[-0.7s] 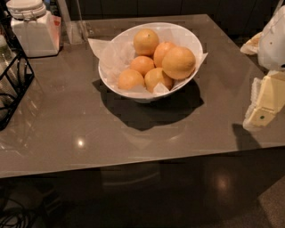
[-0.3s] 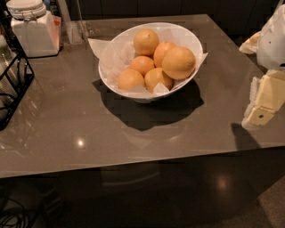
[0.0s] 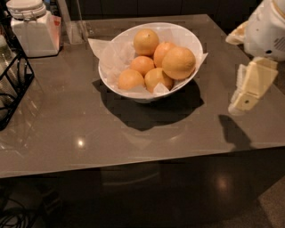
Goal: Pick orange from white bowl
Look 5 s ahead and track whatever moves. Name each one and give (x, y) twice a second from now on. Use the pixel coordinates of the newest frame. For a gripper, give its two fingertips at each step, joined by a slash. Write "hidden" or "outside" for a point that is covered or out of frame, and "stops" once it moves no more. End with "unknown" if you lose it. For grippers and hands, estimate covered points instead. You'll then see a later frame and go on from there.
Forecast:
robot gripper: (234, 111)/(228, 40) (220, 93)/(213, 28) (212, 83)/(208, 23) (207, 77)/(205, 22) (200, 72)/(200, 20) (191, 74)/(194, 28) (184, 75)/(187, 37) (184, 75)/(187, 38) (182, 77)/(185, 39) (179, 78)/(182, 42) (179, 79)/(182, 45)

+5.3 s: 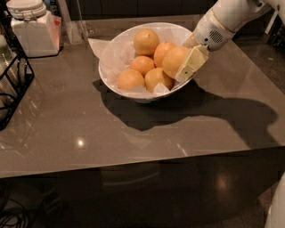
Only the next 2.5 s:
large orange: (179, 63) (179, 62) (181, 60) (186, 56) (197, 52) (204, 49)
robot gripper: (179, 79)/(181, 47) (179, 79)/(181, 49) (181, 77)/(184, 47) (186, 74)/(190, 42) (196, 73)/(202, 37) (203, 73)/(209, 34)

